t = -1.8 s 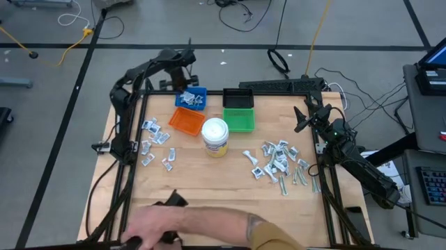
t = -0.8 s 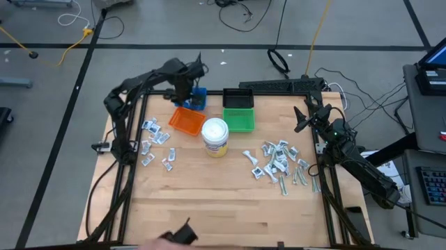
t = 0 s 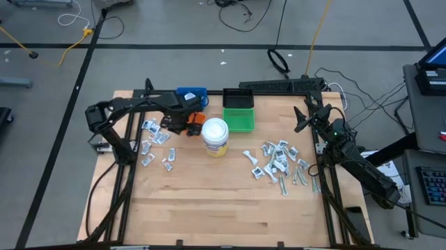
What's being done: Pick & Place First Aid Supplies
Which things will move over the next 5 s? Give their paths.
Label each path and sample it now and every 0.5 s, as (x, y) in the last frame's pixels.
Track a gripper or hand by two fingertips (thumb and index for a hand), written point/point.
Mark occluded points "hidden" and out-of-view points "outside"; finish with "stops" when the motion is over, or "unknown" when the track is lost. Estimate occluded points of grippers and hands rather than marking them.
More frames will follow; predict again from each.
robot's left gripper: (180, 134)/(190, 136) (183, 133)/(194, 134) (187, 131)/(197, 131) (177, 131)/(187, 130) (160, 128)/(170, 124) (151, 139)/(159, 133) (149, 134)/(156, 127) (149, 133)/(156, 126) (150, 131)/(158, 125) (151, 131)/(157, 127) (156, 129)/(157, 128)

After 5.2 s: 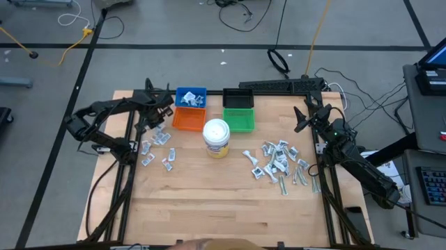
square white packet: (159, 128) (160, 112) (176, 95) (183, 96) (190, 96) stops
human hand: outside outside (125, 249)/(105, 249) (141, 249)/(118, 248) (152, 249)/(127, 247) (143, 249)/(119, 248) outside outside outside outside outside
robot's left gripper: (156, 126)/(157, 125) (155, 110)/(156, 109) (171, 93)/(172, 93) (186, 90)/(187, 89) (183, 90)/(188, 90) (169, 92)/(181, 90) (157, 104)/(164, 96) (148, 122)/(152, 114) (144, 129)/(148, 122) (145, 132)/(148, 125) (148, 129)/(148, 129)

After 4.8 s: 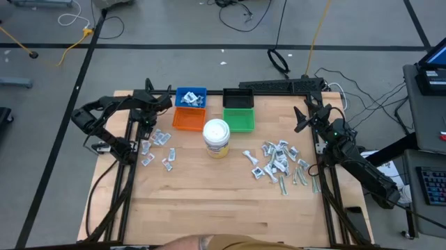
square white packet: hidden hidden hidden hidden (184, 92) (193, 97) stops
human hand: outside outside outside outside (145, 249)/(122, 248) (161, 249)/(137, 248) (158, 249)/(136, 249) (157, 249)/(135, 249) outside outside outside
robot's left gripper: (147, 131)/(148, 127) (149, 127)/(149, 127) (147, 120)/(147, 120) (158, 99)/(158, 99) (182, 90)/(182, 90) (191, 93)/(192, 93) (185, 93)/(195, 94) (181, 104)/(192, 104) (172, 135)/(184, 135) (164, 153)/(176, 155) (164, 155)/(175, 157)

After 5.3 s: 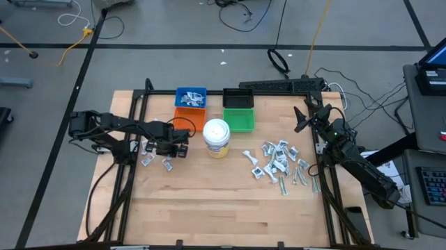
narrow white sachet: (169, 154) hidden hidden (188, 117) (194, 120) stops
robot's left gripper: (167, 155)/(171, 156) (166, 151)/(166, 151) (172, 133)/(173, 133) (189, 118)/(189, 118) (189, 115)/(194, 117) (183, 117)/(195, 120) (171, 143)/(182, 142) (161, 162)/(173, 160) (163, 167)/(174, 164) (167, 164)/(169, 164) (167, 150)/(168, 150)

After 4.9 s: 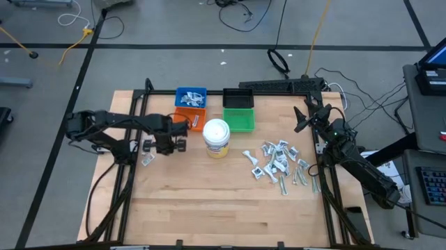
narrow white sachet: (148, 160) (148, 160) (148, 160) (148, 160) (148, 160) (148, 160) (148, 160) (150, 160) (158, 161) (162, 156) (165, 145)
robot's left gripper: (168, 155)/(168, 155) (171, 136)/(171, 136) (187, 120)/(188, 120) (193, 117)/(196, 118) (185, 116)/(194, 119) (164, 136)/(174, 138) (148, 153)/(159, 156) (151, 158)/(162, 159) (165, 157)/(168, 157) (165, 153)/(165, 153) (170, 143)/(170, 143)

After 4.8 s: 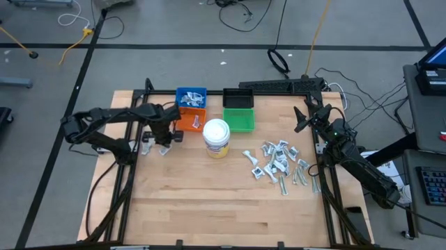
narrow white sachet: (165, 149) (166, 138) (181, 121) (188, 119) stops
narrow white sachet: hidden (164, 138) (164, 138) (164, 138) (164, 138) (164, 138) (164, 140) (163, 142) (164, 142) (164, 136) (180, 122)
robot's left gripper: (169, 147)/(169, 147) (170, 135)/(170, 135) (185, 118)/(185, 118) (188, 112)/(192, 113) (178, 115)/(189, 118) (162, 129)/(172, 131) (163, 139)/(173, 142) (168, 143)/(172, 145) (168, 143)/(168, 143) (168, 135)/(168, 135) (183, 117)/(183, 117)

